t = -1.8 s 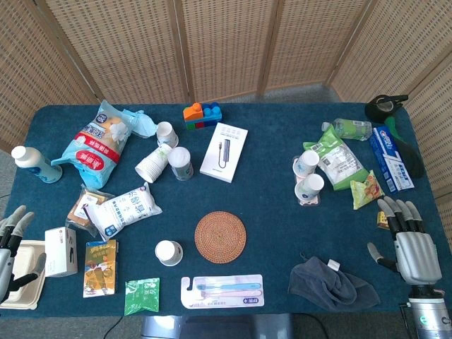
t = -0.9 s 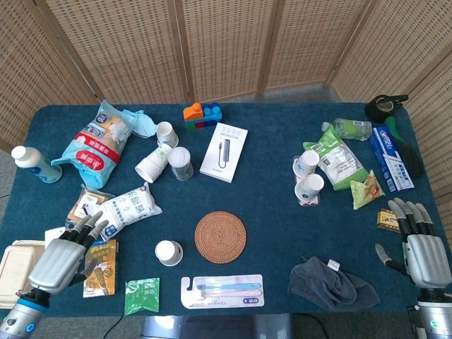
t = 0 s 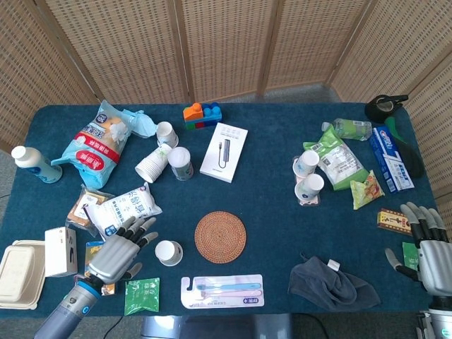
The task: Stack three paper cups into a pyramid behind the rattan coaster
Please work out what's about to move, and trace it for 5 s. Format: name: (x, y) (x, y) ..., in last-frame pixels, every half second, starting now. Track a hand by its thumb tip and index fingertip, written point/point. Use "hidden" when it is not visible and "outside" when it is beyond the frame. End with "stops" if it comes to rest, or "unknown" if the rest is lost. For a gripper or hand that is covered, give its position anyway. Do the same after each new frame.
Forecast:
white paper cup: (169, 253) (169, 253) (170, 252) (172, 252) (172, 231) (182, 212) (204, 200) (210, 199) stops
left hand: (140, 265)/(156, 234) (153, 263)/(169, 231) (160, 263)/(174, 236) (165, 261)/(177, 239) (165, 241)/(176, 217) (176, 221)/(186, 197) (199, 208)/(209, 185) (205, 208)/(216, 186) (205, 208)/(219, 178) (179, 213)/(193, 175) (135, 223)/(142, 180)
right hand: (388, 250)/(402, 206) (393, 251)/(408, 208) (397, 253)/(414, 209) (400, 254)/(418, 210) (396, 253)/(412, 209) (395, 253)/(411, 209) (398, 255)/(415, 210) (399, 255)/(417, 210) (400, 253)/(417, 209) (385, 243)/(397, 198) (360, 229)/(365, 183)

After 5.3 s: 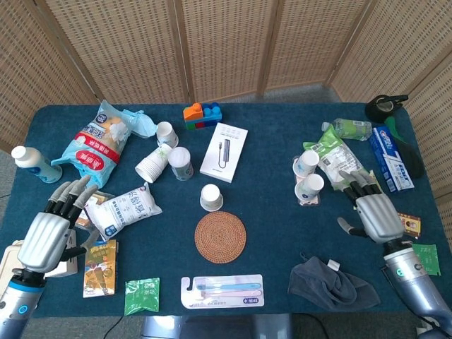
white paper cup: (309, 187) (309, 187) (309, 187) (309, 187) (309, 187) (309, 187) (310, 188) (311, 191) (311, 192) (297, 204) (279, 212)
left hand: (97, 232)/(96, 186) (95, 233)/(93, 190) (85, 236)/(81, 191) (77, 237)/(72, 192) (73, 237)/(66, 193) (71, 238)/(63, 194) (69, 238)/(60, 194) (67, 238)/(59, 193) (68, 237)/(60, 192) (71, 239)/(64, 194) (71, 240)/(62, 196)
right hand: (339, 219)/(340, 172) (326, 215)/(317, 180) (315, 210)/(304, 177) (313, 203)/(304, 172) (317, 200)/(309, 170) (321, 200)/(313, 171) (322, 199)/(315, 172) (321, 199)/(314, 174) (322, 200)/(315, 175) (310, 212)/(299, 186) (291, 219)/(276, 194)

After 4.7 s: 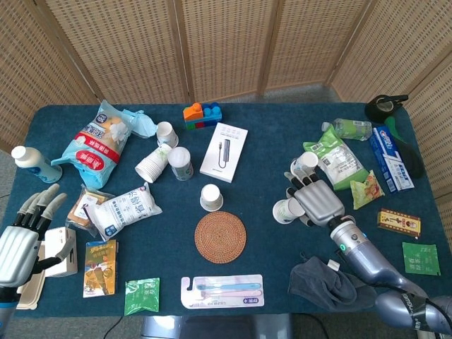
white paper cup: (289, 210) (270, 213) (255, 211) (244, 209) (237, 206) (235, 204) stops
left hand: (72, 239)/(65, 195) (69, 240)/(60, 197) (64, 241)/(55, 198) (59, 242)/(50, 198) (55, 242)/(44, 198) (52, 243)/(40, 198) (50, 243)/(37, 198) (49, 243)/(36, 198) (48, 243)/(36, 198) (52, 243)/(40, 199) (58, 243)/(47, 200)
right hand: (302, 218)/(288, 191) (282, 220)/(266, 195) (268, 218)/(250, 193) (256, 216)/(237, 191) (248, 214)/(228, 189) (245, 212)/(225, 187) (244, 209)/(225, 185) (245, 208)/(225, 184) (248, 209)/(225, 182) (252, 203)/(231, 172) (267, 185)/(249, 152)

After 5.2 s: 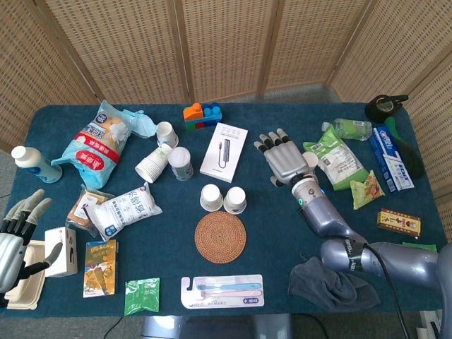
white paper cup: (304, 165) hidden (304, 165) (304, 165) (305, 165) (306, 167) (302, 169) (287, 176) (267, 179) (247, 185) (230, 189)
left hand: (60, 244)/(50, 200) (62, 245)/(53, 201) (63, 246)/(54, 202) (60, 248)/(51, 204) (58, 249)/(48, 205) (61, 248)/(51, 203) (66, 246)/(57, 201) (71, 245)/(64, 201) (76, 244)/(69, 201) (71, 249)/(64, 205) (67, 248)/(59, 205)
right hand: (273, 179)/(256, 144) (288, 175)/(274, 139) (305, 177)/(290, 141) (307, 176)/(294, 147) (311, 174)/(300, 152) (313, 175)/(302, 153) (310, 179)/(297, 155) (295, 186)/(281, 161) (275, 191)/(259, 165) (257, 197)/(239, 172) (239, 198)/(221, 174)

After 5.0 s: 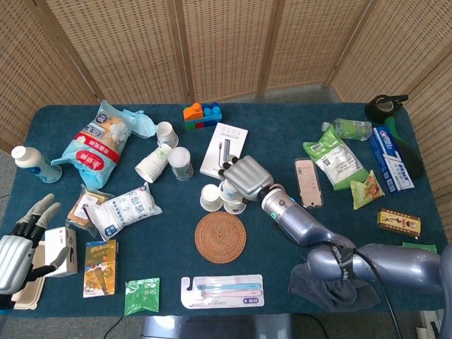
right hand: (239, 198)/(221, 174) (234, 198)/(214, 177) (234, 201)/(213, 178) (232, 202)/(210, 180) (232, 202)/(210, 180) (233, 202)/(211, 180) (234, 202)/(211, 180) (233, 203)/(210, 179) (235, 203)/(210, 178) (241, 202)/(214, 173) (253, 190)/(232, 159)

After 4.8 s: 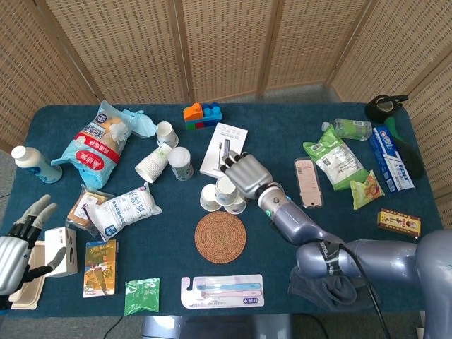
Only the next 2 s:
left hand: (64, 249)/(56, 206) (61, 249)/(52, 206) (52, 247)/(39, 204) (32, 253)/(14, 210) (15, 262)/(2, 220)
right hand: (245, 198)/(221, 167) (265, 177)/(249, 147) (298, 172)/(287, 141) (340, 178)/(337, 145) (371, 201)/(373, 168)

